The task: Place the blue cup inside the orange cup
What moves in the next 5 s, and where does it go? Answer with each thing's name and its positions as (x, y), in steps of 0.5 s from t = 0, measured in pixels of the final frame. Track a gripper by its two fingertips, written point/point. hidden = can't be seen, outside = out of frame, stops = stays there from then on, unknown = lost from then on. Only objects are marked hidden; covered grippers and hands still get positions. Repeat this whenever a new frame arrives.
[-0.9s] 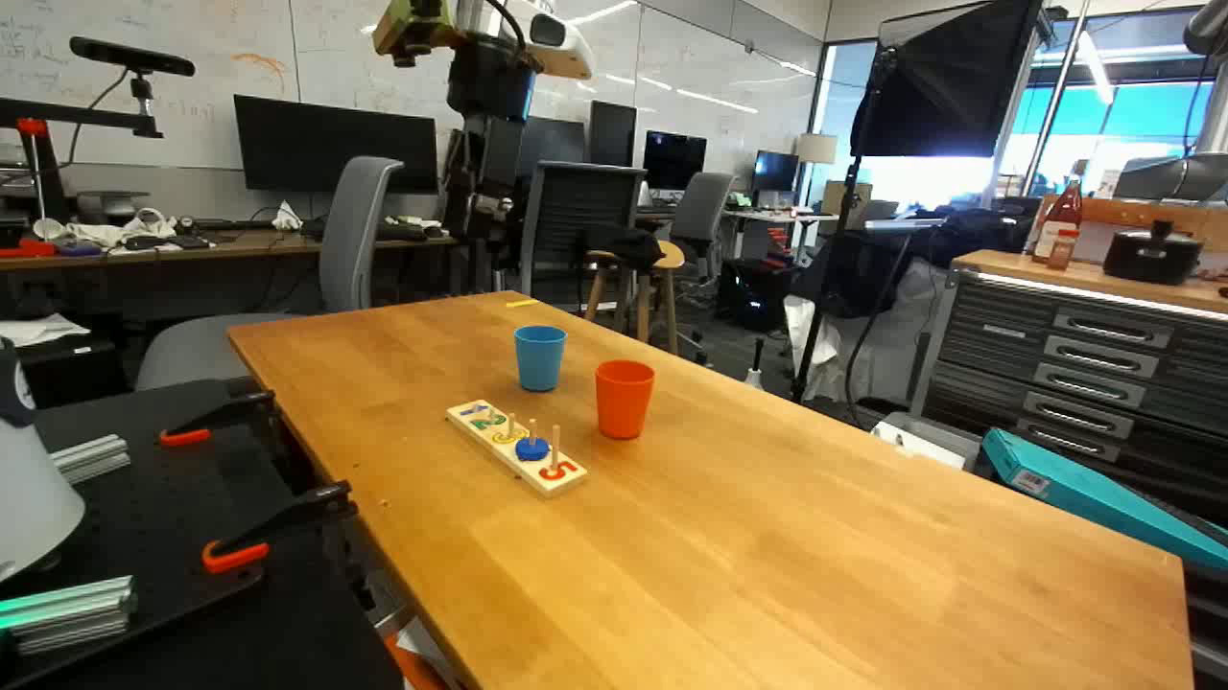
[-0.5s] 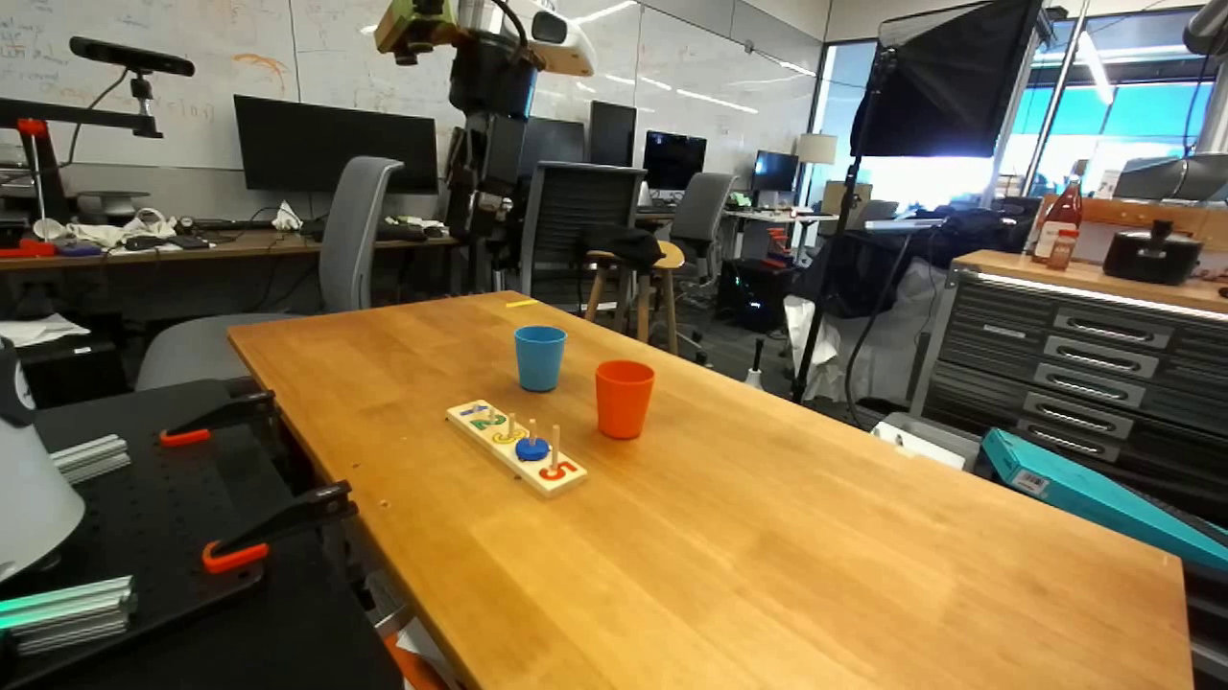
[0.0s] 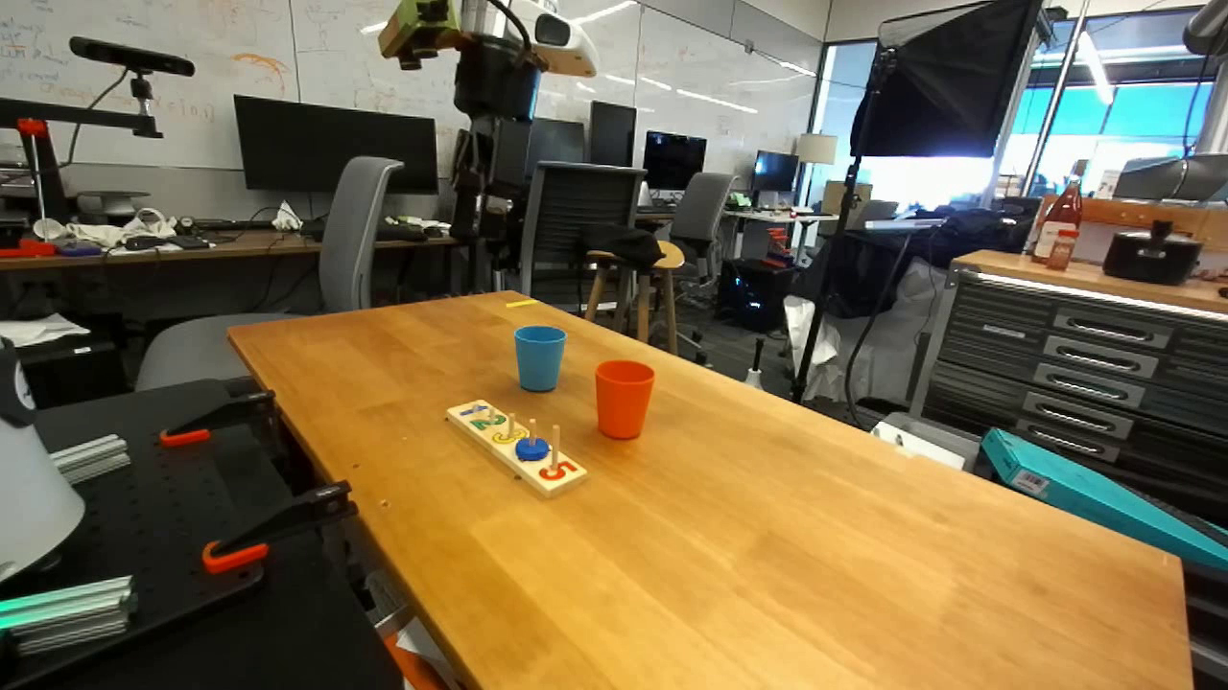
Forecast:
blue cup: (539, 358) (539, 358) (539, 358) (539, 358) (539, 358) (543, 354) (574, 335) (623, 320) (655, 316) (643, 342) (630, 369)
gripper: (488, 240)/(462, 233) (540, 265)/(508, 252) (550, 311)/(517, 294) (547, 324)/(516, 306) (537, 343)/(517, 331) (528, 352)/(526, 351) (564, 328)/(562, 327) (634, 305)/(632, 305) (640, 311)/(638, 310) (629, 327)/(627, 326) (613, 345)/(609, 343)

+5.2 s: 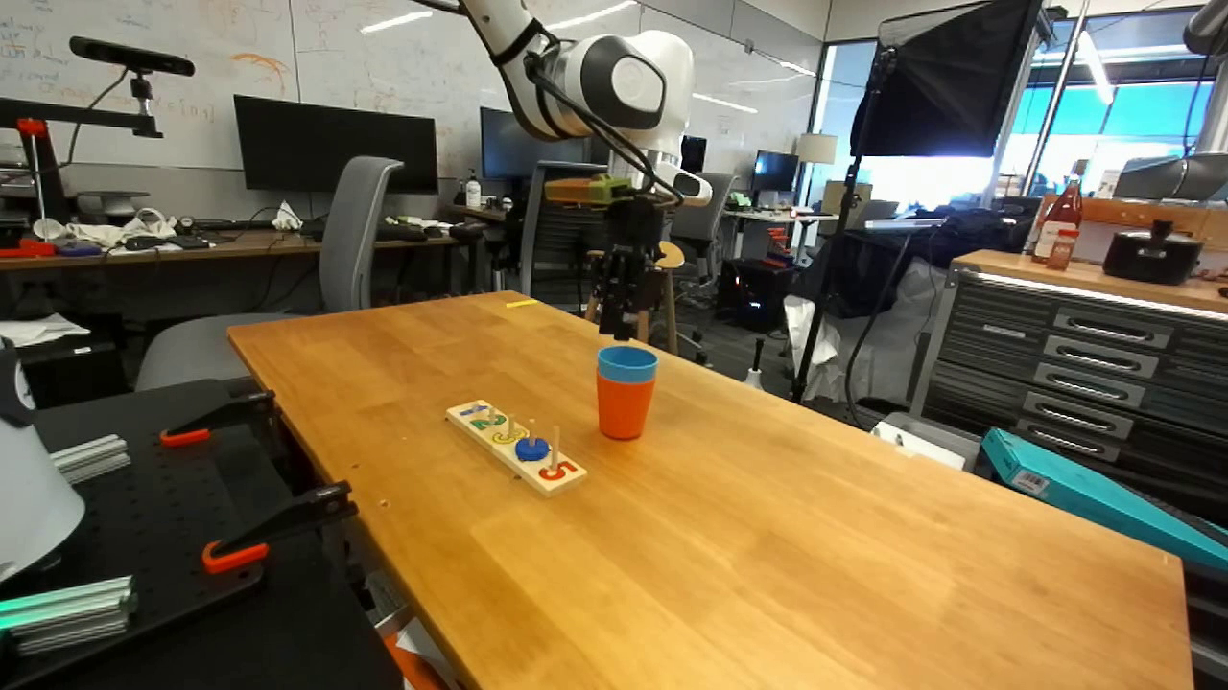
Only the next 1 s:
gripper: (621, 343)/(608, 337) (644, 290)/(608, 278) (643, 253)/(598, 239)

